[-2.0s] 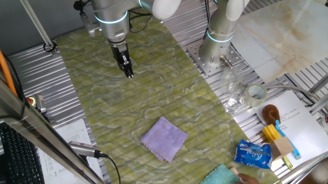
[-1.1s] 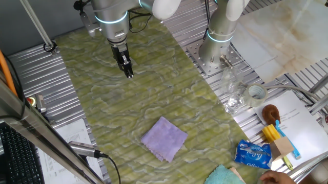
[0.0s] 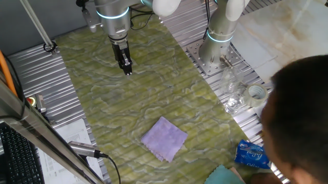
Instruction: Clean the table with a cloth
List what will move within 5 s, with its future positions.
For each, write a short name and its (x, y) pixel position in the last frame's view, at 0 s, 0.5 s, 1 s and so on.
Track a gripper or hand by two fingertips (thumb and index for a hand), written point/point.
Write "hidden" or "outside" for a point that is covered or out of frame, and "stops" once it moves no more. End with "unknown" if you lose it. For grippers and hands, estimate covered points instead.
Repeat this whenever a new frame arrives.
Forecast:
gripper: (128, 75)/(121, 64) (125, 72)/(123, 69) stops

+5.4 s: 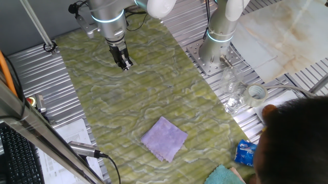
gripper: (124, 70)/(124, 70) (124, 70)/(124, 70) (124, 70)/(124, 70) (124, 70)/(124, 70) (124, 70)/(124, 70) (124, 69)/(124, 69) (127, 75)/(127, 75) (134, 84)/(134, 84) stops

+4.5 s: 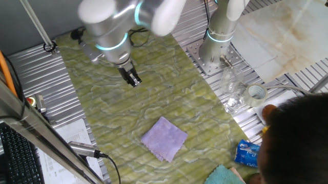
purple cloth: (164, 139) (164, 139) (164, 139) (164, 139) (164, 139) (164, 139) (166, 135) (174, 127) (175, 126) (170, 129) (162, 134)
human hand: (251, 183)/(249, 179) (251, 183)/(249, 179) (252, 183)/(250, 179) (253, 183)/(251, 179) (226, 165)/(226, 160) (194, 142)/(194, 137) (182, 127)/(184, 122) (190, 121)/(193, 116) (188, 123)/(193, 117) (183, 128)/(188, 121) (176, 133)/(181, 126)
gripper: (134, 84)/(134, 84) (134, 84)/(134, 84) (134, 84)/(134, 84) (142, 90)/(142, 90) (148, 97)/(148, 97) (148, 98)/(148, 98) (153, 102)/(149, 99) (165, 115)/(159, 109) (169, 117)/(159, 109) (169, 118)/(159, 109) (175, 125)/(163, 113)

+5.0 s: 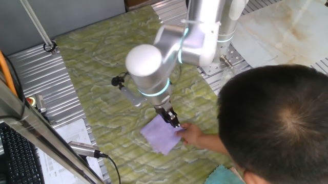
purple cloth: (162, 134) (161, 135) (160, 136) (158, 137) (157, 137) (156, 138) (157, 138) (158, 138) (160, 137) stops
human hand: (176, 133)/(181, 126) (175, 134)/(180, 126) (173, 134)/(179, 127) (172, 135)/(178, 128) (171, 135)/(176, 128) (170, 136)/(175, 129) (172, 136)/(178, 129) (176, 135)/(180, 129) (178, 133)/(181, 128) stops
gripper: (175, 124)/(162, 112) (173, 126)/(162, 113) (168, 128)/(156, 116) (166, 129)/(154, 116) (165, 128)/(155, 118) (165, 127)/(156, 117) (165, 127)/(155, 118) (165, 127)/(155, 118) (165, 127)/(156, 118) (167, 129)/(154, 115) (168, 130)/(152, 114)

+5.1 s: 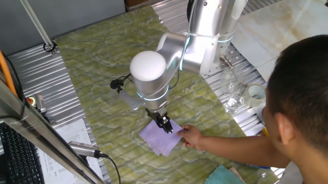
purple cloth: (161, 136) (158, 138) (158, 139) (158, 139) (158, 139) (158, 137) (159, 135) (160, 132) (159, 128) (158, 123) (156, 119)
human hand: (178, 133)/(182, 127) (175, 138)/(179, 132) (176, 139)/(180, 133) (201, 144)/(199, 136) outside outside outside (277, 178)/(274, 171) (275, 180)/(272, 171) stops
gripper: (168, 132)/(153, 116) (168, 138)/(154, 121) (167, 139)/(153, 123) (167, 140)/(153, 124) (165, 138)/(154, 125) (162, 135)/(156, 128) (161, 130)/(160, 129) (163, 127)/(162, 126) (163, 121)/(162, 120) (160, 116)/(159, 115) (158, 113)/(156, 112)

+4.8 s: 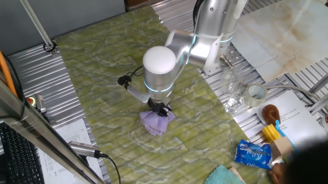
purple cloth: (156, 120) (155, 117) (153, 116) (152, 113) (151, 109) (150, 106) (148, 103) (146, 100) (144, 99) (143, 102) (144, 104)
gripper: (159, 114)/(158, 113) (157, 111)/(156, 110) (156, 110)/(154, 109) (154, 108)/(152, 107) (153, 104)/(151, 103) (151, 101)/(150, 100) (148, 97)/(147, 96) (147, 93)/(146, 93) (144, 93)/(143, 92) (145, 95)/(143, 94) (145, 98)/(144, 97)

